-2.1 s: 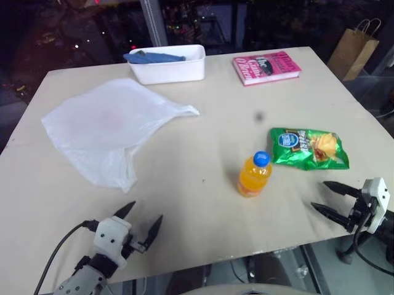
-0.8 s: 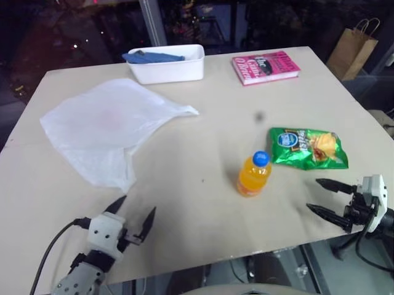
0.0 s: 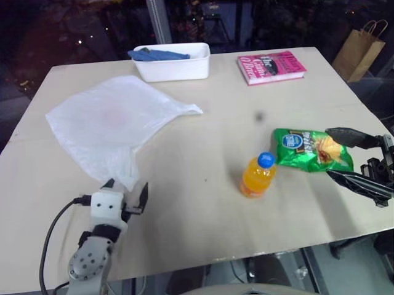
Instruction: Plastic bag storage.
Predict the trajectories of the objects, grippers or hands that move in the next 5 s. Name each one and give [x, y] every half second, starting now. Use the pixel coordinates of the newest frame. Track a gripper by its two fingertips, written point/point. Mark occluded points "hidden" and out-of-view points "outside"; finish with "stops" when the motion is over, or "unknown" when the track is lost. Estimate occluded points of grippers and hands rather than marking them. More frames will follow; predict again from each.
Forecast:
white plastic bag: [113, 124] [114, 124] [115, 123] [131, 120] [179, 110] [190, 117] [187, 121] [184, 119] [181, 117] [176, 115] [170, 114]
orange soda bottle: [258, 176] [258, 176] [258, 176] [258, 176] [258, 176] [258, 176] [257, 173] [245, 159] [232, 144] [221, 129] [218, 115]
green bag of chips: [313, 151] [313, 151] [313, 151] [313, 151] [313, 151] [313, 151] [313, 151] [313, 151] [313, 151] [312, 150] [304, 145]
left gripper: [113, 178]/[147, 182] [113, 173]/[147, 175] [114, 170]/[137, 170] [145, 161]/[149, 160] [225, 136]/[228, 137] [206, 155]/[209, 156] [185, 165]/[188, 166] [186, 156]/[188, 157] [186, 147]/[189, 148] [185, 142]/[187, 143] [188, 144]/[190, 146]
right gripper: [326, 171]/[325, 130] [324, 173]/[325, 135] [321, 172]/[323, 135] [320, 173]/[323, 137] [313, 168]/[319, 135] [297, 168]/[303, 139] [267, 176]/[272, 147] [250, 157]/[254, 138] [233, 137]/[237, 130] [221, 115]/[226, 118] [227, 96]/[230, 113]

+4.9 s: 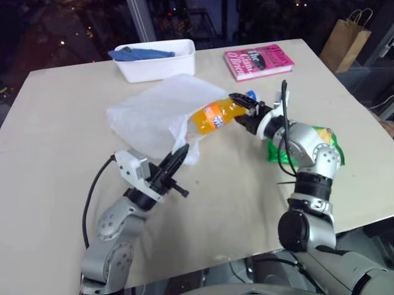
white plastic bag: [169, 114] [175, 117] [183, 121] [184, 117] [186, 119] [188, 120] [188, 122] [188, 124] [188, 125] [185, 122] [184, 119]
green bag of chips: [304, 145] [304, 145] [305, 145] [307, 146] [309, 147] [311, 147] [296, 148] [273, 149] [256, 143] [243, 138] [228, 129]
left gripper: [187, 143]/[189, 144] [199, 151]/[201, 153] [210, 153]/[212, 155] [208, 145]/[210, 147] [203, 142]/[205, 144] [206, 146]/[208, 148] [204, 151]/[206, 153] [202, 157]/[203, 159] [199, 158]/[200, 160] [191, 152]/[193, 153] [183, 149]/[185, 150]
right gripper: [229, 95]/[232, 113] [212, 103]/[215, 117] [201, 117]/[204, 122] [229, 122]/[234, 122] [311, 124]/[316, 130] [328, 146]/[332, 151] [316, 150]/[319, 153] [297, 150]/[300, 154] [281, 142]/[283, 146] [267, 135]/[269, 139] [250, 124]/[252, 128]

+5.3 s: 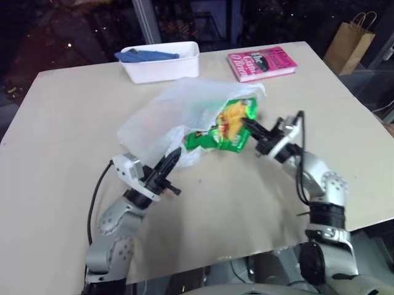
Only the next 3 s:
white plastic bag: [183, 118] [179, 119] [180, 121] [183, 119] [193, 106] [234, 65] [229, 65]
green bag of chips: [220, 124] [198, 120] [191, 122] [194, 120] [203, 110] [235, 71] [234, 75]
left gripper: [179, 147]/[182, 148] [184, 146]/[186, 147] [187, 144]/[190, 146] [188, 142]/[191, 144] [175, 111]/[178, 112] [140, 15]/[144, 17] [132, 57]/[155, 69]
right gripper: [241, 118]/[243, 122] [232, 113]/[241, 109] [245, 112]/[263, 100] [252, 94]/[264, 83] [277, 74]/[282, 67] [329, 4]/[334, 1] [307, 84]/[317, 69]

